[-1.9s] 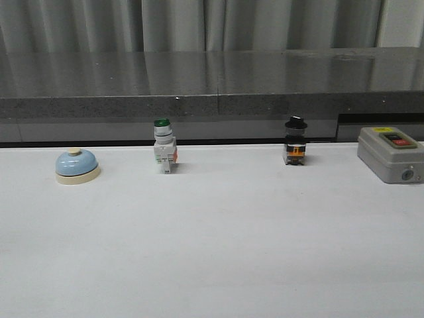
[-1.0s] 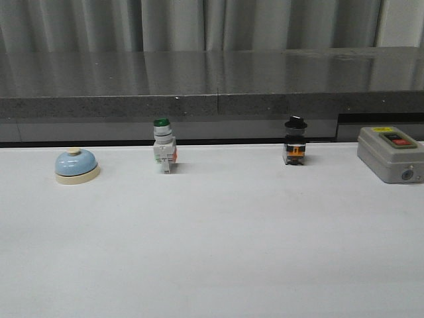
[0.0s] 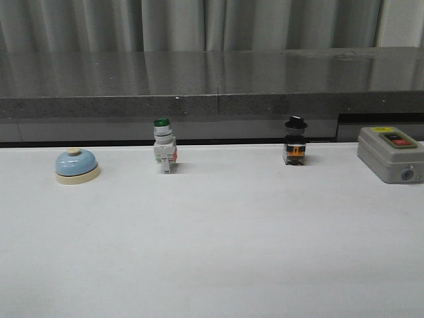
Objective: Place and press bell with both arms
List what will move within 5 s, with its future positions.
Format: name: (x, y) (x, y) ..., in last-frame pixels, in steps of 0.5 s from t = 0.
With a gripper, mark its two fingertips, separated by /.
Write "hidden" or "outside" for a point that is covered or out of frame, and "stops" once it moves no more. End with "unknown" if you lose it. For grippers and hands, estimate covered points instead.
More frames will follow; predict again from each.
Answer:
blue bell with cream base: (78, 166) (78, 166) (78, 166) (78, 166) (78, 166) (78, 166) (77, 166) (72, 146) (64, 96) (171, 89) (223, 177)
robot's left gripper: outside outside outside outside/(39, 41) (48, 110)/(89, 109) (59, 144)/(99, 144) (64, 159)/(101, 160) (68, 166)/(95, 166) (58, 98)/(87, 97) (155, 81)/(186, 82) (215, 166)/(248, 175)

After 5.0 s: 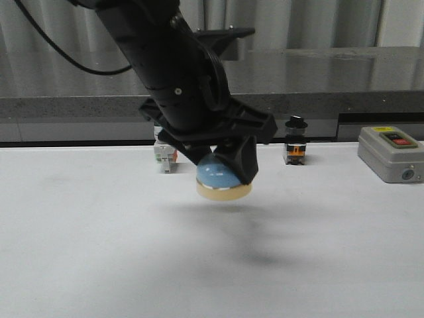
blue bell with cream base: (223, 177) (226, 217) stops
robot's left gripper: (215, 166)/(248, 175) (218, 209)/(250, 221) (212, 210)/(260, 226) (209, 114)/(261, 119) (44, 35)/(96, 24) outside outside outside outside outside outside

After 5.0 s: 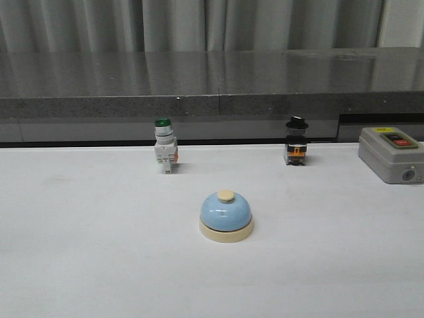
robot's right gripper: outside outside outside outside outside outside outside (353, 128)/(353, 128) (245, 161)/(245, 161) (226, 180)/(226, 180) (227, 197)/(227, 197)

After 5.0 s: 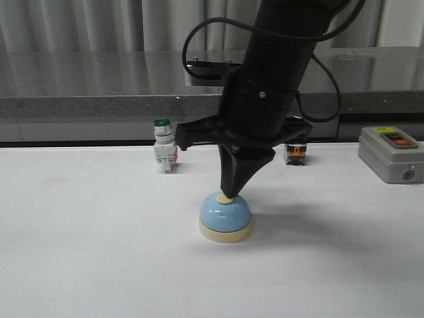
robot's right gripper: (227, 197)/(227, 197) (229, 136)/(229, 136) (322, 61)/(322, 61) outside outside outside outside outside outside outside outside

